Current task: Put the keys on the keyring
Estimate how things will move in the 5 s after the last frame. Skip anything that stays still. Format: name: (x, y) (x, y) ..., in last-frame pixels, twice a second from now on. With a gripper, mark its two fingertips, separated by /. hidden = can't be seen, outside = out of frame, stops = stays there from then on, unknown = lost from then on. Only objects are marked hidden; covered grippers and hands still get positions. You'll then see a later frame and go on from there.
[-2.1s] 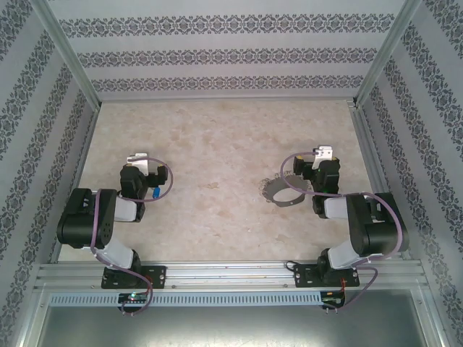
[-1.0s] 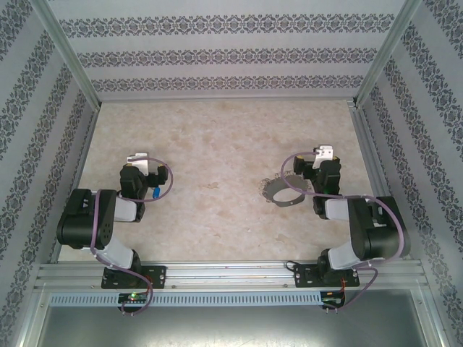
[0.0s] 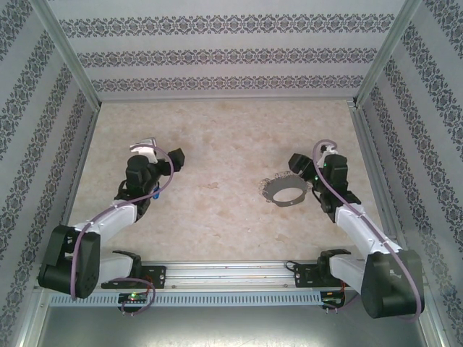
metal loop plate with keyrings: (285, 190) (283, 190) (281, 190) (270, 191) (231, 192) (218, 189) stops
robot's left gripper: (156, 152)/(179, 149) (175, 151)/(197, 151) (176, 152)/(197, 151) (176, 151)/(196, 149) (172, 143)/(192, 141) (169, 142)/(190, 140) (171, 147)/(192, 145) (172, 150)/(193, 148) stops
robot's right gripper: (293, 157)/(308, 164) (269, 183)/(284, 189) (263, 190)/(278, 195) (236, 189)/(252, 192) (192, 179)/(207, 181) (199, 176)/(216, 177) (220, 198)/(233, 196) (216, 202)/(226, 200) (217, 204)/(227, 202) (219, 203)/(230, 200) (224, 205)/(234, 202)

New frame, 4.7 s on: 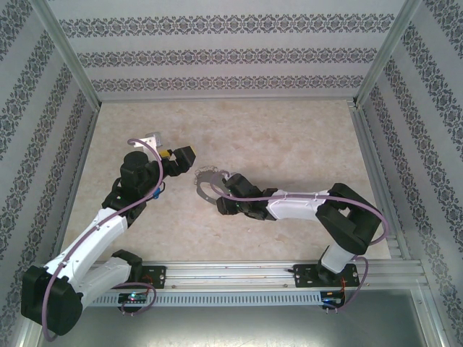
metal loop plate with keyrings: (216, 187) (216, 187) (216, 186) (216, 186) (214, 186) (218, 180) (232, 183) (238, 185) (239, 186) (233, 184) (235, 180)
robot's left gripper: (173, 151)/(192, 148) (173, 152)/(192, 148) (174, 152)/(193, 149) (174, 152)/(193, 149) (174, 153)/(193, 150) (177, 151)/(196, 149) (189, 155)/(206, 155) (207, 155)/(220, 159) (225, 161)/(230, 165) (232, 162)/(235, 166) (237, 165)/(239, 169)
robot's right gripper: (221, 204)/(231, 200) (225, 205)/(234, 202) (224, 203)/(231, 201) (228, 202)/(233, 200) (231, 200)/(231, 200) (236, 182)/(237, 182) (242, 173)/(243, 172) (250, 161)/(250, 161) (244, 165)/(245, 165) stops

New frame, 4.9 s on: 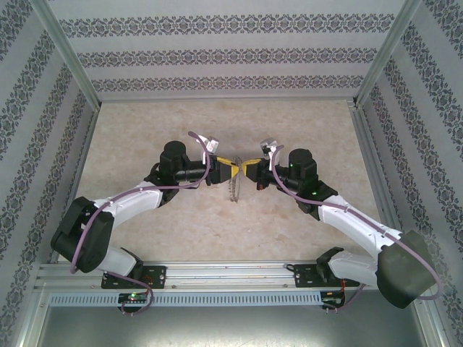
robot's left gripper: (236, 166)/(239, 169) (240, 167)/(242, 170) (237, 160)/(241, 167) (235, 160)/(239, 166) (238, 164)/(242, 170) (241, 164)/(242, 166) (242, 165)/(242, 165) (241, 163)/(241, 164) (242, 160)/(242, 160) (241, 159)/(241, 159) (237, 150)/(237, 150)
robot's right gripper: (242, 165)/(243, 165) (242, 165)/(243, 165) (244, 164)/(244, 163) (244, 163)/(244, 163) (244, 163)/(244, 163) (244, 163)/(244, 162) (245, 161)/(252, 157) (255, 153)/(264, 151) (254, 163)/(262, 159) (257, 158)/(274, 155) (255, 158)/(261, 154)

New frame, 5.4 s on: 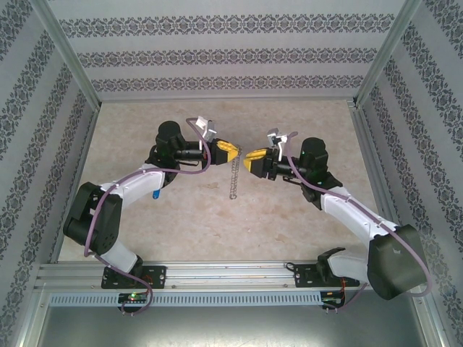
metal loop plate with keyrings: (235, 172) (236, 172) (234, 179) (234, 174) (236, 164) (238, 155) (236, 149) (233, 151) (232, 152) (236, 156) (239, 160)
robot's left gripper: (237, 152)/(237, 152) (236, 157)/(236, 157) (236, 157)/(236, 157) (235, 156)/(235, 156) (226, 140)/(229, 148) (223, 132)/(227, 140) (229, 131)/(231, 135) (231, 128)/(231, 132) (234, 128)/(234, 131) (236, 130)/(236, 131) (238, 136)/(238, 136)
robot's right gripper: (244, 161)/(247, 157) (239, 162)/(241, 158) (238, 160)/(240, 156) (237, 157)/(237, 157) (240, 150)/(240, 150) (242, 138)/(242, 137) (242, 132)/(243, 131) (241, 131)/(241, 130) (239, 131)/(240, 131) (239, 131)/(240, 131) (258, 132)/(262, 126)

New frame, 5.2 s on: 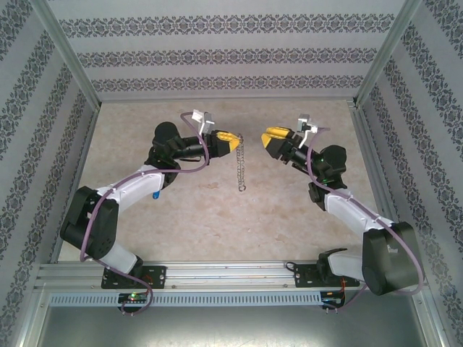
metal loop plate with keyrings: (241, 162) (237, 168) (236, 174) (235, 174) (234, 175) (234, 178) (236, 172) (238, 164) (241, 156) (239, 153) (237, 153)
robot's left gripper: (239, 141)/(239, 141) (237, 152)/(237, 152) (235, 158)/(235, 159) (235, 159)/(235, 159) (235, 160)/(235, 160) (235, 160)/(235, 160) (233, 147)/(235, 156) (229, 137)/(234, 145) (234, 130)/(237, 137) (238, 130)/(239, 136) (239, 132)/(240, 135)
robot's right gripper: (263, 135)/(267, 130) (256, 148)/(260, 144) (243, 159)/(245, 155) (238, 160)/(239, 156) (237, 159)/(237, 157) (236, 159)/(236, 159) (241, 155)/(242, 154) (245, 142)/(245, 142) (247, 135)/(247, 134) stops

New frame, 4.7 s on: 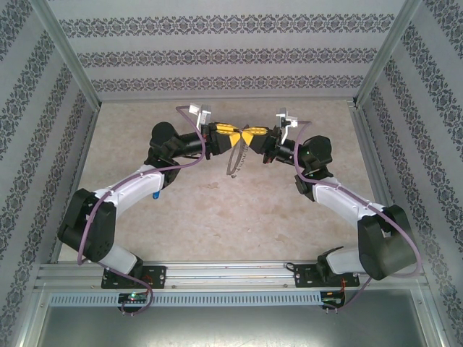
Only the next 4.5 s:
metal loop plate with keyrings: (237, 152) (237, 154) (238, 158) (237, 157) (234, 151) (210, 127) (196, 114) (189, 111) (183, 108) (183, 108)
robot's left gripper: (239, 131)/(240, 136) (239, 132)/(240, 134) (240, 133)/(240, 133) (240, 133)/(240, 133) (234, 133)/(234, 133) (208, 108)/(208, 108) (186, 86)/(187, 87) (178, 85)/(178, 85) stops
robot's right gripper: (244, 133)/(244, 132) (244, 133)/(244, 132) (244, 132)/(244, 132) (246, 134)/(248, 127) (242, 175)/(246, 167) (199, 207)/(206, 202) (170, 195)/(178, 190) (159, 191)/(167, 185) (154, 188)/(161, 184) (155, 186)/(155, 185)

